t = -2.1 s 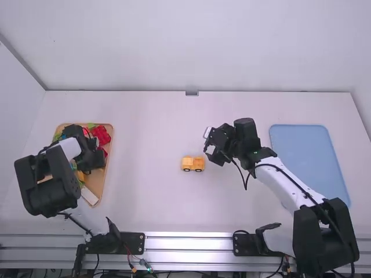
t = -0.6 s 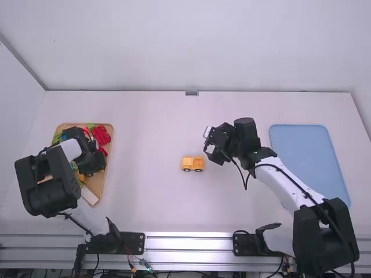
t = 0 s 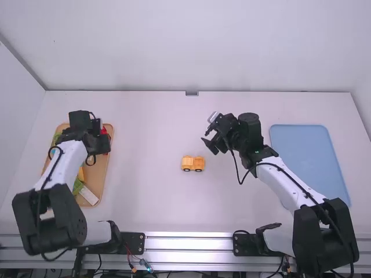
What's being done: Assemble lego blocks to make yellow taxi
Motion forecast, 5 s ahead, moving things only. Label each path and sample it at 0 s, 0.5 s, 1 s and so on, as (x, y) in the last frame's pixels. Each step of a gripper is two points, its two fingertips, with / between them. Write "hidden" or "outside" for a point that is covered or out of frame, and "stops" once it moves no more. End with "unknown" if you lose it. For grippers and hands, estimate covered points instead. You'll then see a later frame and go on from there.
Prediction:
yellow square lego brick: hidden (139, 130) hidden hidden hidden hidden hidden (195, 138) (197, 140) (193, 141) (190, 142)
robot's left gripper: (100, 147)/(105, 147) (154, 133)/(157, 137) (181, 134)/(183, 138) (187, 134)/(188, 139) (188, 136)/(190, 140) (190, 136)/(191, 140) (190, 135)/(192, 141) (186, 132)/(194, 155) (181, 128)/(184, 150) (186, 135)/(187, 154) (187, 139)/(188, 152)
robot's right gripper: (202, 138)/(217, 118) (203, 130)/(216, 118) (193, 138)/(200, 129) (190, 139)/(197, 132) (188, 139)/(194, 134) (188, 139)/(194, 134) (189, 138)/(193, 135) (195, 137)/(198, 134) (194, 143)/(196, 137) (187, 148)/(187, 141) (189, 147)/(189, 140)

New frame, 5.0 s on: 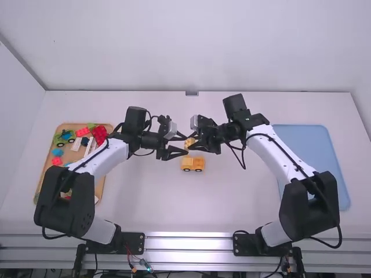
yellow square lego brick: (190, 142) (190, 142) (190, 142) (201, 149) (210, 156) (213, 159) (217, 163) (218, 163) (218, 163) hidden hidden
robot's left gripper: (187, 139)/(188, 152) (188, 142)/(188, 150) (188, 143)/(188, 149) (196, 146)/(197, 151) (211, 153)/(212, 158) (220, 165)/(220, 170) (215, 154)/(218, 173) (207, 133)/(213, 154) (157, 115)/(174, 132) (146, 121)/(166, 135) (145, 121)/(166, 135)
robot's right gripper: (189, 147)/(189, 140) (189, 147)/(189, 140) (189, 154)/(189, 133) (205, 141)/(215, 120) (238, 139)/(264, 130) (248, 146)/(276, 140) (242, 146)/(268, 138) (242, 148)/(267, 140) (222, 159)/(234, 140) (217, 173)/(221, 153) (218, 170)/(220, 160)

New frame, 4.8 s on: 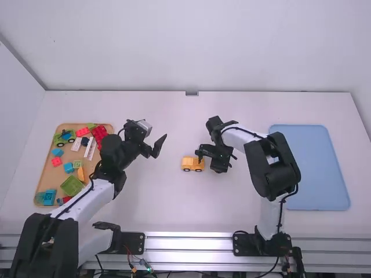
robot's left gripper: (145, 121)/(166, 135) (145, 121)/(166, 135) (145, 120)/(166, 134) (145, 120)/(166, 133) (145, 119)/(166, 132) (145, 119)/(166, 132) (145, 119)/(166, 132) (142, 118)/(164, 130) (151, 120)/(170, 136) (168, 137)/(178, 160) (183, 144)/(185, 167)
robot's right gripper: (218, 172)/(221, 158) (217, 167)/(219, 163) (216, 162)/(220, 160) (219, 162)/(223, 165) (220, 161)/(221, 166) (220, 153)/(221, 173) (219, 140)/(229, 158) (236, 112)/(256, 123) (224, 120)/(240, 113) (215, 147)/(216, 129) (220, 164)/(219, 143)

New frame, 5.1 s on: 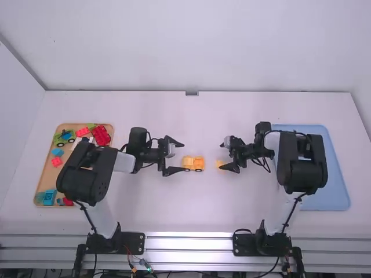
yellow square lego brick: (220, 164) (220, 164) (220, 163) (221, 163) (219, 163) (219, 159) (201, 159) (198, 162) stops
robot's left gripper: (184, 146)/(185, 168) (190, 149)/(192, 171) (190, 149)/(192, 171) (190, 149)/(192, 171) (190, 149)/(192, 172) (189, 151)/(191, 172) (196, 157)/(196, 173) (197, 159)/(197, 172) stops
robot's right gripper: (220, 166)/(220, 146) (216, 170)/(219, 155) (217, 171)/(219, 158) (221, 167)/(223, 160) (218, 167)/(218, 162) (217, 164)/(218, 159) (200, 163)/(200, 157) (197, 167)/(197, 161) stops

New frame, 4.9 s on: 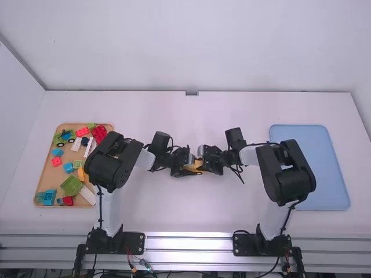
robot's left gripper: (197, 160)/(196, 173) (197, 160)/(196, 173) (197, 160)/(196, 173) (197, 160)/(196, 173) (197, 160)/(196, 172) (197, 160)/(196, 172) (197, 160)/(197, 172) (196, 158)/(196, 170) (196, 159)/(197, 171) (196, 155)/(196, 176) (179, 148)/(183, 168)
robot's right gripper: (197, 168)/(197, 162) (197, 168)/(197, 162) (197, 167)/(197, 161) (196, 166)/(197, 160) (196, 168)/(197, 156) (202, 159)/(202, 159) (196, 164)/(196, 164) (196, 162)/(196, 162) (202, 154)/(202, 154) (212, 148)/(222, 132) (212, 148)/(223, 132)

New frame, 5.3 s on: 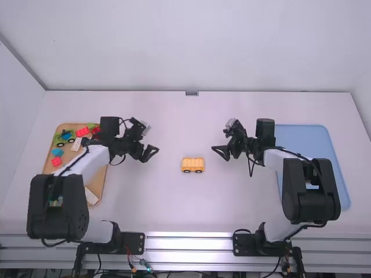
yellow curved lego brick: hidden (81, 174) (81, 174) (81, 174) hidden hidden hidden hidden hidden (114, 127) hidden
robot's left gripper: (148, 138)/(162, 152) (84, 161)/(107, 154) (76, 172)/(91, 164) (78, 177)/(91, 170) (80, 180)/(93, 173) (81, 179)/(92, 173) (83, 179)/(91, 175) (85, 178)/(90, 176) (87, 175)/(91, 173) (124, 130)/(129, 131) (170, 128)/(172, 132)
robot's right gripper: (212, 147)/(223, 131) (212, 142)/(224, 126) (212, 140)/(224, 126) (212, 140)/(225, 125) (212, 138)/(225, 124) (212, 138)/(225, 124) (212, 138)/(225, 124) (212, 138)/(225, 124) (212, 133)/(225, 121) (194, 129)/(205, 120) (188, 135)/(196, 127)

